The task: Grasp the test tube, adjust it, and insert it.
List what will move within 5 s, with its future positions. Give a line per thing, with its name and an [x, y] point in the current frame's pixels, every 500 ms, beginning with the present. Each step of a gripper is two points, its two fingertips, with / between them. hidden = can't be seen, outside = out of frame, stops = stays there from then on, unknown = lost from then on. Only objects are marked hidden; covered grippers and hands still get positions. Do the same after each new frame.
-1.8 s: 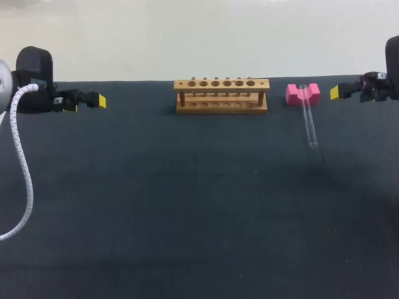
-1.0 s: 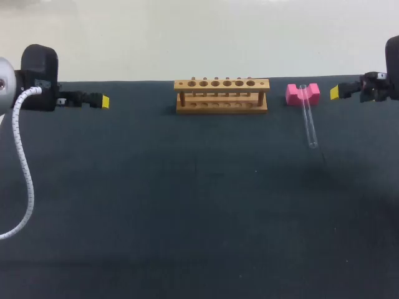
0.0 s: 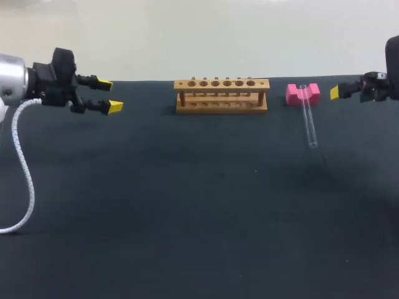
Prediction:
robot's left gripper: [110, 82]/[120, 102] [131, 84]/[136, 104] [141, 82]/[143, 102] [146, 78]/[149, 97] stops
robot's right gripper: [335, 91]/[363, 93] [335, 91]/[363, 93] [335, 91]/[363, 93] [335, 91]/[363, 93] [335, 91]/[363, 93] [335, 91]/[363, 93] [323, 94]/[354, 93] [312, 94]/[345, 91] [308, 102]/[339, 101] [305, 103]/[335, 103] [305, 103]/[336, 103]

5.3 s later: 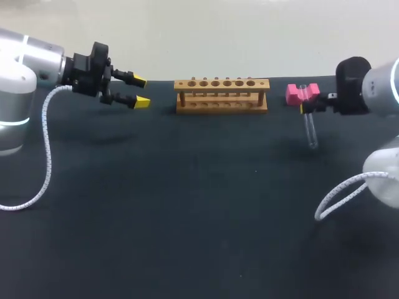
clear glass test tube: [308, 116] [308, 116] [308, 116] [308, 116] [308, 116] [308, 116] [308, 116] [308, 116] [308, 116] [309, 111] [312, 104]
robot's left gripper: [144, 78]/[147, 98] [144, 78]/[147, 98] [144, 78]/[147, 98] [144, 78]/[147, 98] [144, 78]/[147, 98] [144, 78]/[147, 98] [144, 78]/[147, 98] [144, 78]/[147, 98] [144, 78]/[147, 98] [144, 80]/[147, 96] [145, 87]/[146, 89]
robot's right gripper: [305, 105]/[335, 104] [305, 105]/[336, 103] [300, 103]/[332, 102] [295, 103]/[328, 103] [296, 106]/[328, 106] [293, 109]/[325, 109] [292, 109]/[323, 110] [297, 112]/[318, 113] [304, 112]/[312, 113] [306, 109]/[313, 109] [308, 101]/[316, 102]

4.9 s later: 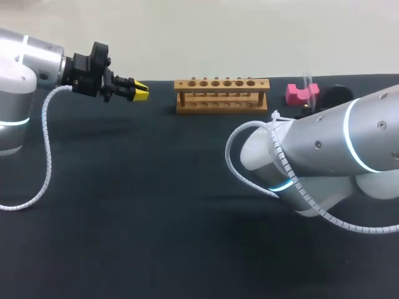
clear glass test tube: [312, 105] [307, 102] [289, 100] [272, 97] hidden hidden hidden hidden hidden hidden [254, 89]
robot's right gripper: [309, 103]/[317, 103] [304, 95]/[312, 95] [282, 89]/[290, 89] [262, 87]/[270, 88] [247, 91]/[256, 91] [240, 92]/[248, 92] [241, 94]/[249, 95] [244, 93]/[252, 94] stops

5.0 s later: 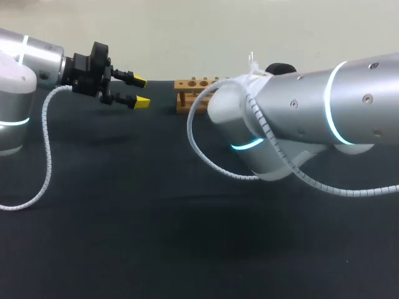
clear glass test tube: [254, 89] [250, 93] [249, 93] [250, 92] [254, 86] [260, 80] [268, 70] [271, 57] [271, 49] [264, 46] [257, 43]
robot's right gripper: [245, 90]/[252, 91] [243, 95]/[250, 95] [242, 97]/[249, 98] [245, 96]/[252, 96] [248, 90]/[256, 91] [256, 82]/[264, 83] [264, 72]/[272, 72] [267, 57]/[276, 56] [267, 47]/[275, 46] [262, 40]/[270, 39] [250, 39]/[258, 38]

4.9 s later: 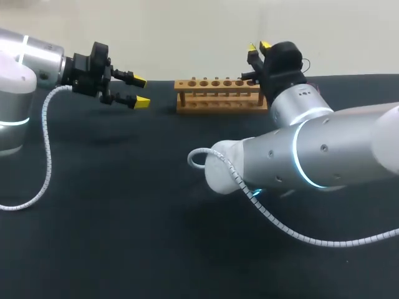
clear glass test tube: [259, 43] [250, 43] [244, 44] [243, 45] [243, 48] [243, 52] [243, 54] [243, 56] [243, 60] [243, 65] [244, 70]
robot's right gripper: [252, 39]/[260, 38] [243, 40]/[251, 38] [234, 43]/[242, 41] [237, 44]/[244, 42] [236, 47]/[243, 45] [235, 52]/[242, 50] [236, 54]/[243, 52] [236, 57]/[242, 55] [236, 61]/[242, 59] [234, 64]/[244, 62] [234, 61]/[245, 59]

